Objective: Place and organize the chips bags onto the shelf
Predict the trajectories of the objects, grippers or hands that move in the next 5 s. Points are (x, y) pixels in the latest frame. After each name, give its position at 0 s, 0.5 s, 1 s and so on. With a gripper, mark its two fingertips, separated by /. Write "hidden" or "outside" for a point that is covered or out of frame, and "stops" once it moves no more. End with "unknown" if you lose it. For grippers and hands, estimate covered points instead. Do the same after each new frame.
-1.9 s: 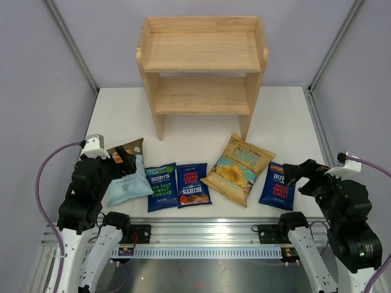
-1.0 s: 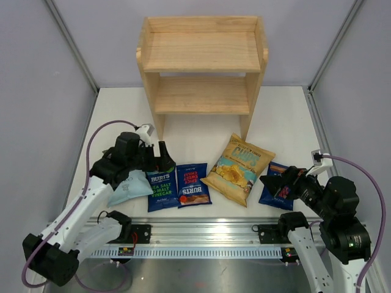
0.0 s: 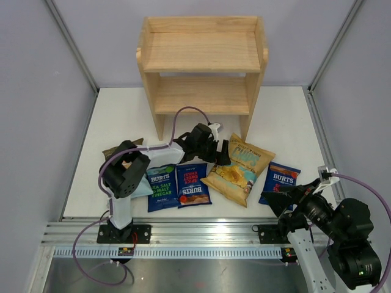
yellow kettle cooked chips bag: (238, 169) (243, 174) (241, 175) (236, 169) (227, 156) (232, 159) (241, 164) (241, 169) (242, 178) (243, 185) (237, 185)
robot's left gripper: (215, 158)/(230, 162) (226, 165)/(231, 166) (226, 166)/(226, 166) (220, 161)/(220, 161) (207, 154)/(207, 154) (206, 159)/(206, 159) (213, 163)/(213, 163) (217, 164)/(217, 165) (220, 167)/(222, 190) (217, 173)/(219, 197) (226, 185)/(223, 204)
robot's right gripper: (263, 192)/(279, 187) (264, 193)/(280, 187) (263, 192)/(278, 187) (258, 187)/(272, 186) (255, 179)/(268, 180) (247, 176)/(253, 169) (248, 180)/(254, 167) (250, 179)/(251, 173) (248, 186)/(248, 181) (249, 194)/(248, 188) (250, 196)/(249, 190)

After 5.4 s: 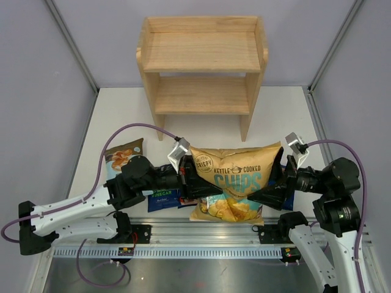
yellow kettle cooked chips bag: (232, 185) (201, 158) (204, 140) (216, 132) (220, 132) (219, 129) (216, 121) (204, 102) (187, 90) (178, 86) (178, 88)
robot's left gripper: (222, 188)/(222, 190) (195, 166)/(195, 167) (195, 148)/(195, 148) (216, 143)/(215, 144) (215, 141)/(215, 141) (169, 147)/(177, 143) (125, 151)/(147, 152) (112, 164)/(136, 163) (101, 165)/(124, 162) (99, 166)/(122, 162) (98, 166)/(120, 162)
robot's right gripper: (249, 194)/(247, 175) (250, 182)/(254, 169) (256, 160)/(249, 154) (252, 159)/(246, 153) (247, 158)/(245, 156) (243, 156)/(242, 156) (233, 141)/(232, 145) (213, 122)/(215, 127) (200, 102)/(202, 108) (181, 101)/(184, 107) (179, 104)/(186, 115)

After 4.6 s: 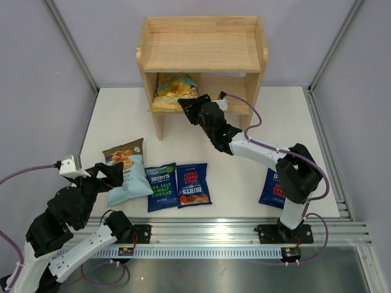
robot's left gripper: (99, 166)/(121, 162) (98, 166)/(120, 162) (98, 166)/(120, 162) (107, 164)/(131, 159) (114, 162)/(139, 158) (107, 167)/(123, 152) (101, 177)/(110, 159) (112, 175)/(119, 158) (117, 164)/(118, 161) (116, 167)/(116, 164) (117, 159)/(117, 157)
robot's right gripper: (180, 101)/(183, 107) (180, 106)/(188, 117) (179, 105)/(189, 117) (182, 109)/(195, 121) (186, 124)/(200, 129) (209, 166)/(218, 155) (215, 191)/(217, 173) (217, 196)/(218, 177) (215, 194)/(217, 176) (210, 188)/(215, 174) (197, 174)/(205, 170)

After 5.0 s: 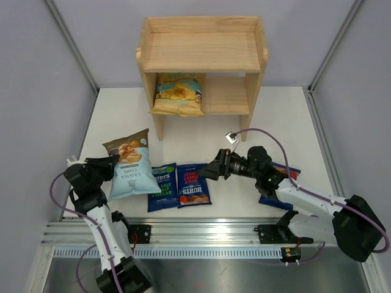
light blue cassava chips bag: (131, 165) (136, 160) (137, 155) (143, 156) (154, 161) (185, 174) (200, 174) (204, 171) (201, 171) (194, 162) (180, 149)
robot's left gripper: (117, 158)/(118, 156) (119, 151)/(119, 149) (121, 147)/(121, 145) (125, 144)/(125, 142) (131, 146)/(133, 138) (140, 147)/(145, 149) (169, 152)/(167, 141) (183, 165)/(177, 148) (200, 169)/(190, 152) (189, 154)/(188, 152) (163, 141)/(163, 141)
robot's right gripper: (197, 172)/(204, 170) (174, 186)/(181, 185) (155, 191)/(160, 184) (147, 186)/(153, 181) (162, 189)/(162, 187) (193, 196)/(193, 194) (204, 196)/(204, 195) (208, 194)/(208, 192) (203, 195)/(202, 194) (206, 196)/(206, 191) (203, 193)/(208, 167)

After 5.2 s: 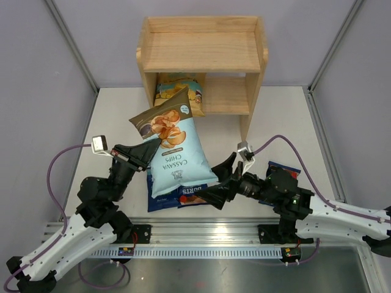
light blue cassava chips bag: (173, 143) (170, 138) (165, 138) (172, 140) (188, 142) (207, 138) (221, 119) (228, 98) (225, 89) stops
robot's left gripper: (160, 138)/(160, 138) (156, 137)/(156, 137) (152, 138)/(152, 138) (153, 137)/(152, 139) (148, 148)/(152, 148) (129, 153)/(142, 150) (131, 158)/(149, 165) (133, 165)/(151, 174) (131, 166)/(148, 177) stops
robot's right gripper: (195, 191)/(200, 174) (183, 179)/(185, 175) (177, 165)/(184, 162) (182, 159)/(185, 157) (204, 165)/(205, 164) (216, 159)/(217, 159) (226, 137)/(227, 139) (234, 110)/(234, 113) (231, 101)/(230, 105) (232, 97)/(232, 102) (232, 97)/(233, 104)

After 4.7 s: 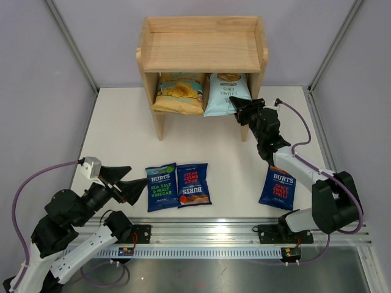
navy sea salt and malt vinegar chips bag: (162, 187) (162, 187) (162, 187) (162, 187) (162, 187) (162, 187) (162, 187) (160, 184) (159, 176) (160, 158) (170, 159)
robot's left gripper: (131, 167)/(148, 178) (131, 168)/(148, 178) (130, 167)/(147, 178) (133, 166)/(155, 167) (134, 181)/(155, 174) (139, 188)/(156, 178) (144, 181)/(157, 173) (152, 175)/(152, 175) (148, 163)/(148, 163) (153, 145)/(153, 145) (163, 144)/(163, 144)
robot's right gripper: (232, 98)/(233, 103) (232, 98)/(235, 109) (233, 99)/(238, 115) (236, 102)/(242, 118) (234, 128)/(244, 134) (228, 173)/(229, 167) (230, 183)/(229, 174) (233, 187)/(231, 176) (224, 175)/(225, 171) (192, 182)/(198, 176) (174, 177)/(177, 164)

